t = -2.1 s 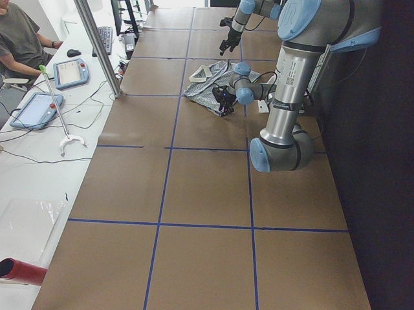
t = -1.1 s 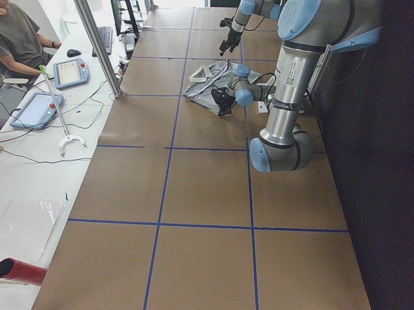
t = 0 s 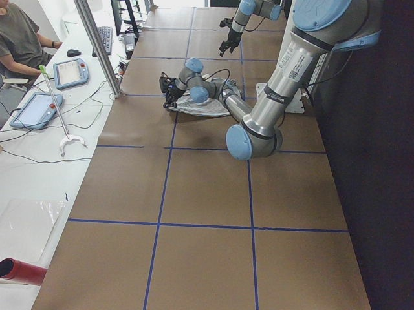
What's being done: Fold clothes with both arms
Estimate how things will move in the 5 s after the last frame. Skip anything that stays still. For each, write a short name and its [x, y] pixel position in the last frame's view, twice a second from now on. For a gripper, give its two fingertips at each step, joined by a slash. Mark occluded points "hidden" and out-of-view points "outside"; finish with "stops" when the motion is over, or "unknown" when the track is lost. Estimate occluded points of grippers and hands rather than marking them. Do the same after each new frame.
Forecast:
striped polo shirt: [204, 98] [199, 100] [194, 102] stops
robot's left gripper: [167, 108]/[167, 108] [148, 110]/[148, 108] [164, 114]/[163, 108] [169, 116]/[168, 109] [172, 117]/[170, 110] [173, 117]/[172, 111] [173, 117]/[172, 110] stops
robot's right gripper: [222, 58]/[231, 54] [223, 59]/[232, 56] [223, 70]/[231, 65] [225, 81]/[227, 73] [224, 89]/[223, 80] [224, 94]/[223, 84] [226, 95]/[225, 85] [229, 96]/[227, 85] [231, 91]/[229, 81] [231, 83]/[228, 73] [223, 91]/[221, 81]

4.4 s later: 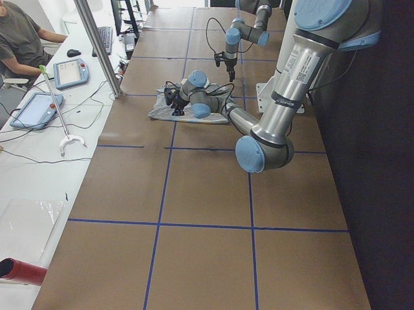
robot's right gripper: [232, 83]/[229, 73] [224, 88]/[222, 79] [219, 98]/[218, 88] [219, 96]/[217, 87] [220, 93]/[219, 84] [223, 83]/[221, 74] [216, 87]/[214, 78] [210, 94]/[209, 84] [208, 95]/[207, 85] [207, 95]/[206, 85] [207, 91]/[206, 81]

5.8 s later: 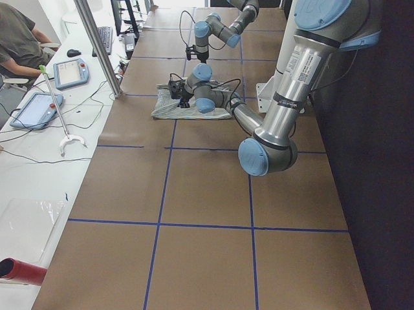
robot's left gripper: [179, 107]/[177, 100] [180, 106]/[178, 99] [180, 107]/[178, 99] [181, 108]/[179, 101] [181, 107]/[180, 100] [182, 106]/[180, 99] [182, 105]/[181, 98] [182, 105]/[181, 98] [182, 105]/[181, 98] [183, 105]/[181, 98] [197, 101]/[195, 94]
robot's right gripper: [206, 77]/[204, 68] [189, 86]/[190, 77] [179, 89]/[180, 79] [174, 81]/[175, 71] [187, 79]/[192, 72] [212, 85]/[217, 81] [221, 89]/[227, 86] [223, 88]/[229, 85] [225, 88]/[228, 87] [227, 87]/[227, 87] [228, 85]/[228, 84]

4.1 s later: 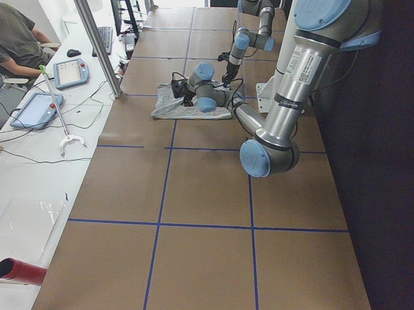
robot's left gripper: [182, 105]/[181, 98] [184, 104]/[182, 97] [206, 103]/[203, 96] [225, 111]/[221, 104] [228, 115]/[225, 108] [229, 118]/[225, 111] [228, 118]/[225, 112] [231, 118]/[228, 112] [232, 118]/[229, 113] [231, 113]/[231, 112] [238, 97]/[238, 97]
robot's right gripper: [226, 88]/[227, 87] [227, 86]/[227, 86] [228, 84]/[228, 84] [228, 85]/[228, 84] [228, 85]/[228, 84] [228, 85]/[228, 84] [228, 85]/[228, 84] [228, 85]/[228, 84] [228, 85]/[228, 84] [228, 84]/[228, 84] [239, 76]/[239, 76]

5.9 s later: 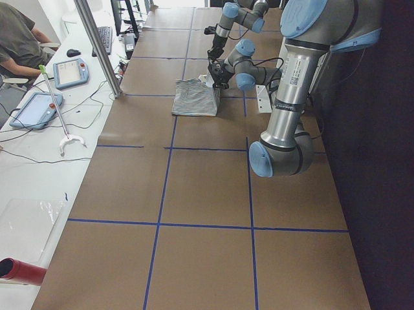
striped polo shirt: [197, 96] [194, 96] [191, 95] [188, 94] stops
robot's left gripper: [214, 87]/[214, 87] [196, 91]/[196, 91] [187, 98]/[186, 98] [169, 107]/[168, 104] [169, 102]/[168, 96] [178, 112]/[178, 108] [166, 143]/[169, 138] [156, 181]/[161, 172] [175, 201]/[181, 180] [177, 206]/[183, 184] [179, 216]/[184, 193]
robot's right gripper: [212, 67]/[212, 66] [195, 69]/[195, 69] [184, 75]/[184, 75] [168, 78]/[171, 77] [167, 68]/[174, 65] [177, 50]/[182, 46] [183, 22]/[186, 18] [193, 10]/[193, 6] [198, 11]/[197, 5] stops

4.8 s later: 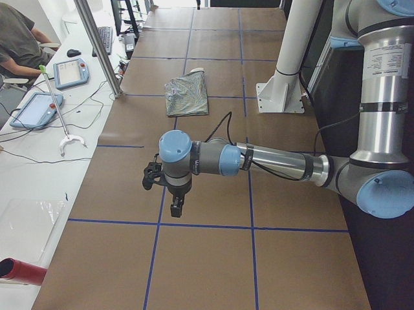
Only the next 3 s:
robot's left gripper: [178, 212]/[184, 190] [179, 216]/[185, 194] [181, 212]/[187, 190] [182, 213]/[188, 190] [184, 216]/[189, 193] [183, 220]/[188, 197] [181, 221]/[187, 198]

